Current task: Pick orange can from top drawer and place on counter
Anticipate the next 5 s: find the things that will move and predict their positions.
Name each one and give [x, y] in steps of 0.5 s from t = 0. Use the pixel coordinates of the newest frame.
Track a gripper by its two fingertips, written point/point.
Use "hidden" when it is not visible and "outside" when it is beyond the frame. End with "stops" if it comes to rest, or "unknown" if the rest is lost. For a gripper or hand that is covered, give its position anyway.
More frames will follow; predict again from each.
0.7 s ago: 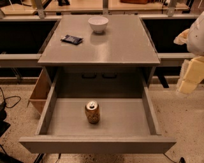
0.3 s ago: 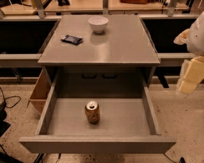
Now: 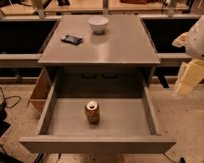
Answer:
robot gripper: [177, 96]/[173, 44] [153, 108]/[156, 64] [132, 112]/[140, 74] [131, 111]/[139, 73] [122, 112]/[129, 76] [109, 114]/[116, 79] [100, 117]/[106, 83] [94, 120]/[99, 86] [90, 120]/[95, 89] [87, 114]/[90, 96] [86, 112]/[89, 96]

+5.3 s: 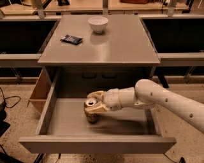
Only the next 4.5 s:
orange can: [91, 110] [87, 92] [85, 68] [88, 44] [99, 21] [111, 28] [119, 41] [121, 44] [121, 44] [120, 45]
robot gripper: [86, 110]/[88, 96] [80, 92]/[82, 79] [76, 65]/[77, 54] [78, 39]/[80, 30] [90, 14]/[92, 8] [104, 22]/[109, 13] [113, 34]/[120, 25] [115, 39]/[123, 30] [114, 39]/[122, 30] [113, 46]/[127, 29]

